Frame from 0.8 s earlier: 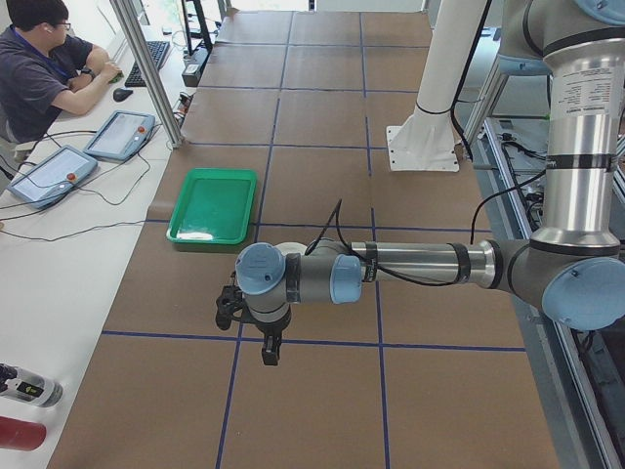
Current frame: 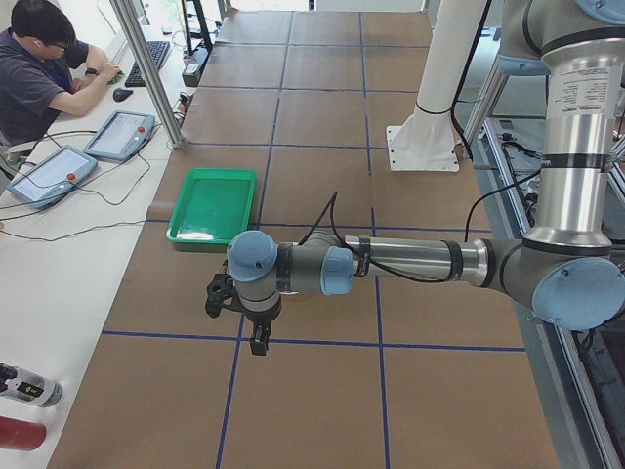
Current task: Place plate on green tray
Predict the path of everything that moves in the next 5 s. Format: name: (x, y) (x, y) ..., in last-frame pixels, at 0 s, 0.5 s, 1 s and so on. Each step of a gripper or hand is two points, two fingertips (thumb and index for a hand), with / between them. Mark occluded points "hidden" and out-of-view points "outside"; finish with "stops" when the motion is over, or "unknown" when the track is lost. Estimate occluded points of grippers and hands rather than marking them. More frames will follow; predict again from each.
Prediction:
white plate with yellow utensil: hidden hidden (289, 268) (289, 268) (289, 268) (297, 263) (297, 249) (280, 215) (261, 197) (241, 200) (220, 202)
robot gripper: (254, 354)/(264, 355) (262, 335)/(271, 335) (271, 316)/(279, 316) (281, 310)/(289, 310) (285, 302)/(291, 302) (289, 298)/(295, 298) (284, 283)/(289, 283) (258, 245)/(263, 245) (235, 223)/(239, 223) (215, 221)/(219, 220) (195, 219)/(199, 218)
human hand on the left: (114, 65)/(120, 71) (114, 65)/(121, 70) (114, 64)/(121, 68) (54, 67)/(60, 71) (60, 111)/(68, 114) (41, 129)/(43, 135) (26, 140)/(24, 149) (24, 142)/(21, 151) (26, 137)/(22, 147) (31, 125)/(28, 134) (37, 112)/(34, 122)
human hand on the right: (77, 80)/(73, 86) (78, 80)/(73, 86) (78, 80)/(73, 86) (70, 88)/(76, 92) (46, 90)/(54, 93) (27, 91)/(33, 94) (14, 92)/(19, 95) (13, 92)/(19, 95) (16, 86)/(23, 90) (25, 74)/(32, 78) (34, 61)/(41, 66)

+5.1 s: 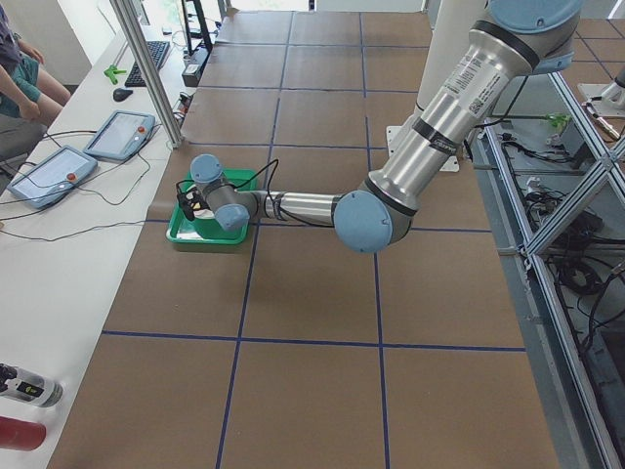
small green tool: (114, 73) (114, 73) (114, 73) (114, 73) (114, 73) (114, 73) (114, 73) (114, 73) (114, 73) (107, 65) (91, 48)
robot gripper: (189, 219)/(193, 217) (190, 220)/(195, 218) (190, 211)/(195, 209) (195, 216)/(202, 215) (204, 235)/(213, 237) (222, 270)/(233, 273) (255, 326)/(265, 329) (270, 353)/(279, 355) stops
human hand on the left: (38, 108)/(35, 118) (26, 81)/(22, 89) (24, 68)/(21, 76) (31, 64)/(30, 71) (41, 59)/(42, 68) (46, 54)/(49, 64) (45, 51)/(49, 60) (67, 55)/(71, 63) (100, 66)/(104, 73) (104, 65)/(108, 72) (89, 47)/(92, 56)
human hand on the right: (36, 58)/(43, 63) outside outside outside outside (96, 29)/(104, 35) (102, 30)/(110, 36) (99, 29)/(105, 35) (92, 28)/(97, 33) outside outside

